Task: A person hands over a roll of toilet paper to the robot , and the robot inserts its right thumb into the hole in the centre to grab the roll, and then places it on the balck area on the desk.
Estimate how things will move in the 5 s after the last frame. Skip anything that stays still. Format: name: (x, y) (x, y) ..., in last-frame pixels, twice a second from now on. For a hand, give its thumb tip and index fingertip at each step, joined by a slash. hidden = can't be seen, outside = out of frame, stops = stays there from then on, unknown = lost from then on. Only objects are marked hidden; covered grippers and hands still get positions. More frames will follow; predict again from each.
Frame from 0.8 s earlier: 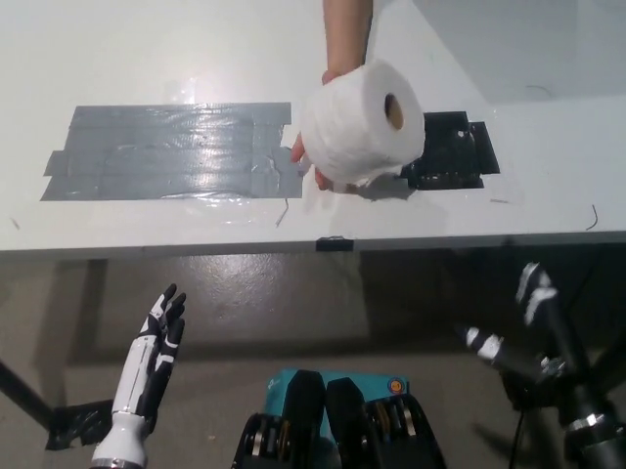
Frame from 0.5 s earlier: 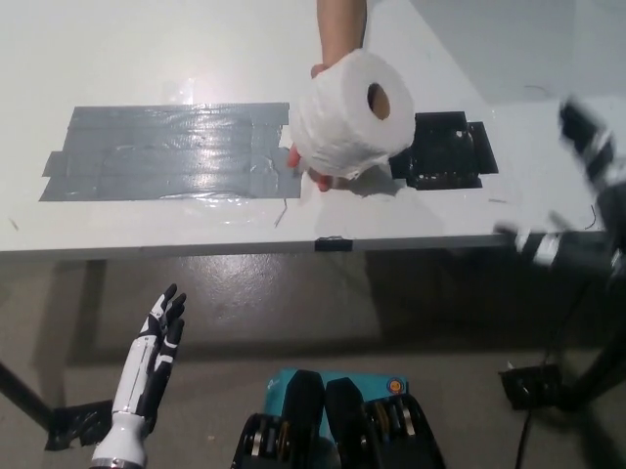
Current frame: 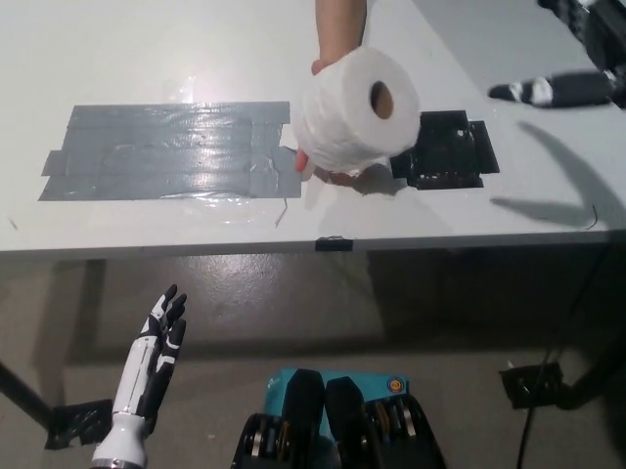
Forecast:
white toilet paper roll: (356, 110) (372, 110) (368, 118) (368, 115) (369, 113) (373, 108) (380, 105) (379, 97) (380, 106) (380, 117) (376, 122)
left robot hand: (182, 320)/(175, 285) (187, 320)/(177, 283) (187, 311)/(179, 274) (192, 311)/(180, 272) (192, 310)/(181, 271) (194, 305)/(181, 266) (193, 305)/(182, 266) (193, 305)/(183, 266) (194, 304)/(184, 265) (197, 297)/(186, 257) (201, 285)/(188, 244)
right robot hand: (489, 93)/(539, 2) (421, 73)/(448, 5) (387, 87)/(400, 8) (404, 91)/(408, 1) (404, 98)/(407, 13) (394, 108)/(389, 32) (400, 102)/(396, 19) (392, 87)/(392, 5) (392, 98)/(384, 30) (395, 115)/(389, 58) (391, 126)/(403, 80)
human hand: (315, 70)/(299, 170) (333, 78)/(320, 161) (331, 75)/(319, 169) (326, 72)/(322, 171) (326, 71)/(324, 170) (327, 70)/(328, 167) (332, 74)/(334, 165) (329, 71)/(334, 162) (330, 74)/(335, 166) (327, 78)/(332, 167) (316, 76)/(321, 158)

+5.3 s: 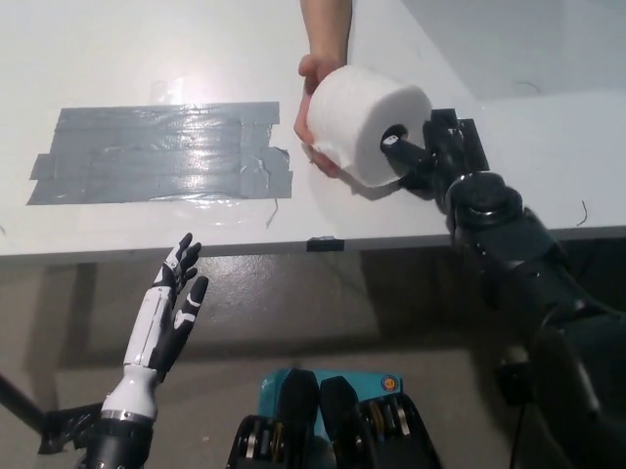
white toilet paper roll: (370, 126) (422, 94) (441, 44) (490, 54) (484, 120) (475, 128) (455, 141) (423, 123) (373, 119) stops
left robot hand: (204, 277)/(190, 234) (202, 278)/(191, 237) (202, 277)/(193, 235) (200, 277)/(192, 235) (202, 278)/(194, 235) (203, 277)/(196, 234) (203, 272)/(198, 229) (203, 273)/(200, 230) (204, 273)/(201, 230) stops
right robot hand: (382, 143)/(416, 115) (430, 116)/(452, 106) (461, 65)/(450, 83) (509, 76)/(519, 69) (504, 133)/(528, 98) (495, 139)/(514, 88) (483, 143)/(482, 83) (483, 102)/(467, 56) (488, 97)/(474, 32) (493, 44)/(499, 0) (465, 211)/(487, 102)
human hand: (304, 70)/(307, 141) (308, 73)/(315, 133) (328, 0)/(334, 8) outside outside outside outside outside outside outside outside

